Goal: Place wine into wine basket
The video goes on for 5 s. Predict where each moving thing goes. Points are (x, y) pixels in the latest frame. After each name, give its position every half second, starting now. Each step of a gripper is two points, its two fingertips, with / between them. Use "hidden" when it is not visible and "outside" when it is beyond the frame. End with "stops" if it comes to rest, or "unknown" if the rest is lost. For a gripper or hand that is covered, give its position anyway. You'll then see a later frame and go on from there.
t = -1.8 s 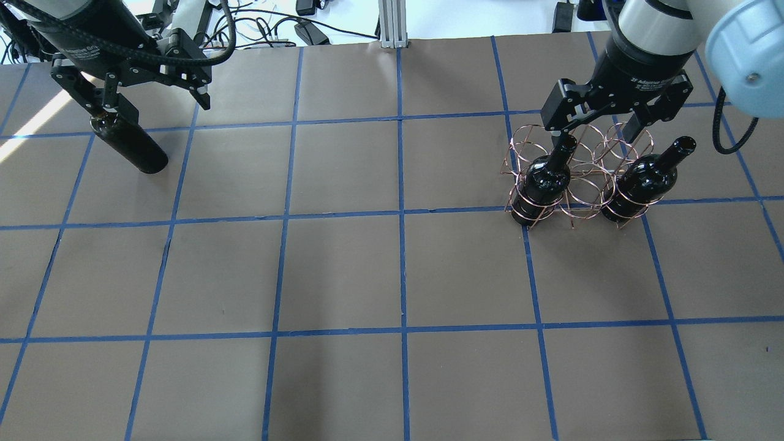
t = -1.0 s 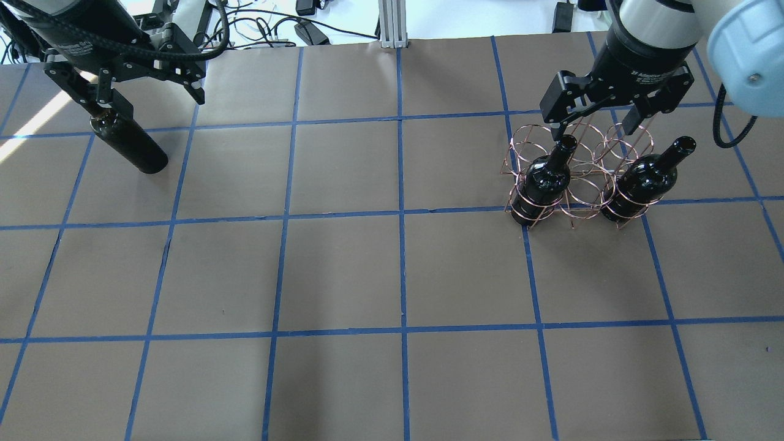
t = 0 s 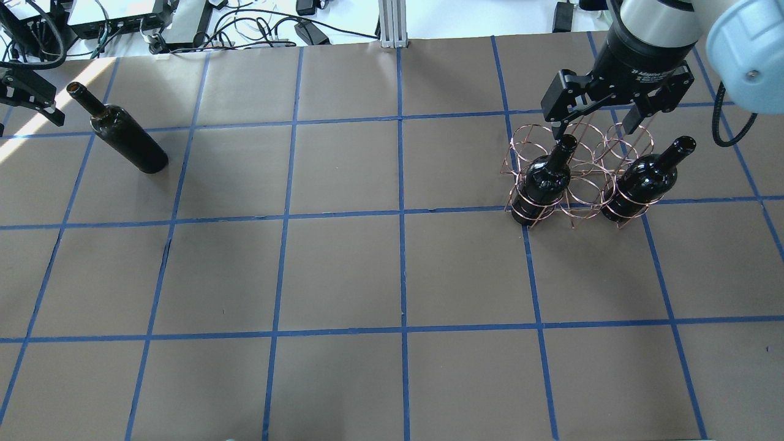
dark wine bottle: (125, 135) (125, 135) (125, 135) (125, 134) (126, 133) (126, 134) (125, 135) (125, 135) (145, 144) (194, 161) (286, 210)
robot's left gripper: (3, 131)/(59, 121) (25, 110)/(74, 104) (61, 104)/(104, 98) (72, 114)/(101, 111) (87, 109)/(99, 108) (81, 108)/(108, 107) (78, 101)/(106, 101) (85, 101)/(101, 101) (104, 109)/(120, 109) (160, 132)/(177, 130) (260, 184)/(279, 178)

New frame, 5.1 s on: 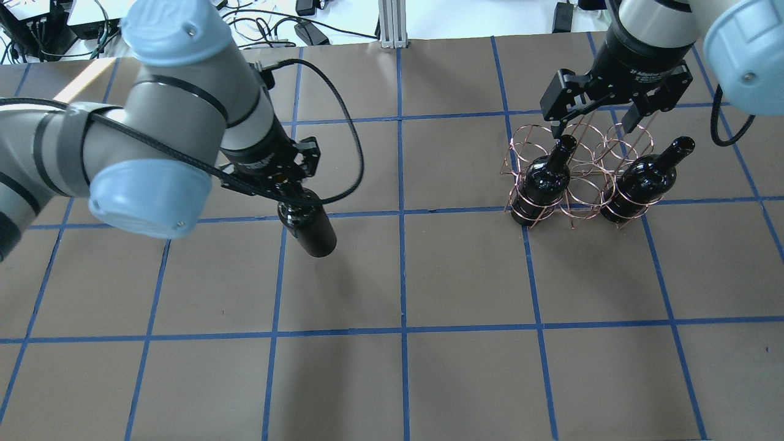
dark wine bottle: (306, 221) (370, 264) (368, 266) (355, 254) (360, 260) (365, 266) stops
robot's left gripper: (283, 195)/(302, 189) (357, 247)/(376, 239) (351, 246)/(369, 238) (337, 231)/(355, 223) (345, 238)/(363, 229) (339, 240)/(370, 226) (297, 210)/(352, 187) (193, 176)/(256, 160) (150, 157)/(219, 152) (135, 147)/(203, 148) (132, 146)/(201, 147)
robot's right gripper: (557, 133)/(623, 128) (555, 133)/(621, 128) (554, 134)/(620, 129) (555, 132)/(621, 127) (556, 131)/(621, 127) (559, 130)/(625, 126) (555, 131)/(622, 126) (523, 136)/(590, 133) (447, 159)/(513, 161) (363, 194)/(425, 196) (332, 221)/(391, 223)

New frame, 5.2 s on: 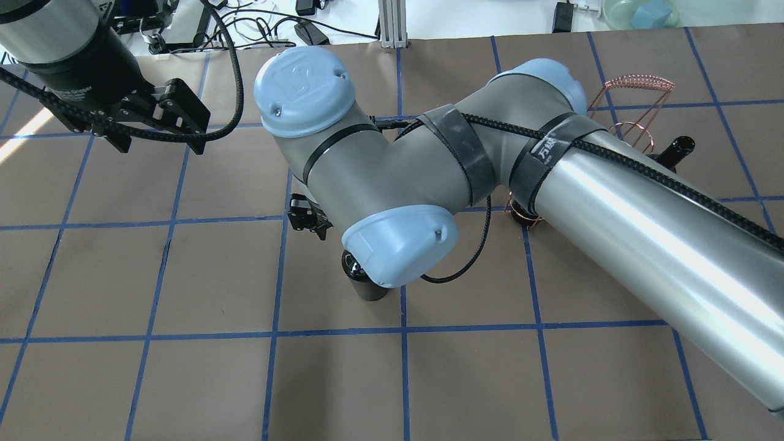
dark wine bottle: (365, 266) (365, 266) (365, 266) (366, 263) (372, 251) (429, 236) (532, 210) (580, 183) (599, 158) (613, 139) (611, 147)
robot's right gripper: (329, 232)/(387, 234) (335, 246)/(392, 247) (333, 242)/(386, 244) (351, 250)/(373, 251) (352, 239)/(372, 240) (415, 214)/(437, 216) (530, 179)/(555, 179) (620, 143)/(646, 142) (625, 107)/(649, 106) (625, 107)/(648, 105) (624, 115)/(647, 113)

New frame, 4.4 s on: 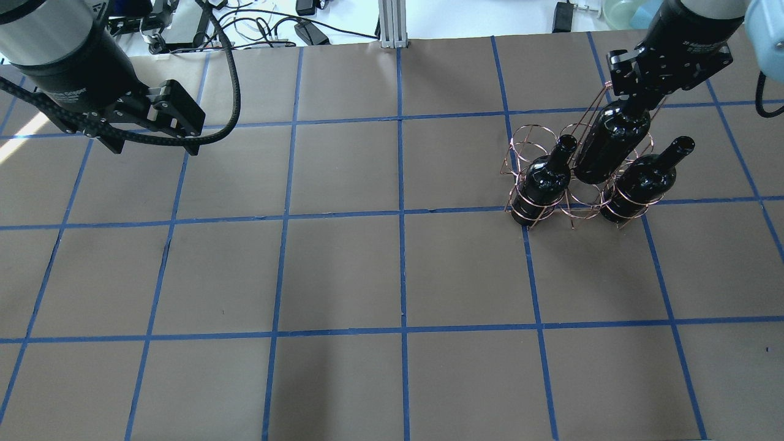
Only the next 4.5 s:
dark wine bottle: (614, 137) (611, 145) (608, 154) (602, 163) (597, 175) (594, 180) stops
robot's right gripper: (625, 105)/(649, 104) (625, 113)/(648, 111) (620, 120)/(642, 117) (611, 129)/(632, 126) (606, 147)/(625, 144) (605, 154)/(624, 151) (600, 145)/(634, 141) (591, 126)/(636, 123) (536, 134)/(582, 133) (532, 132)/(580, 131)

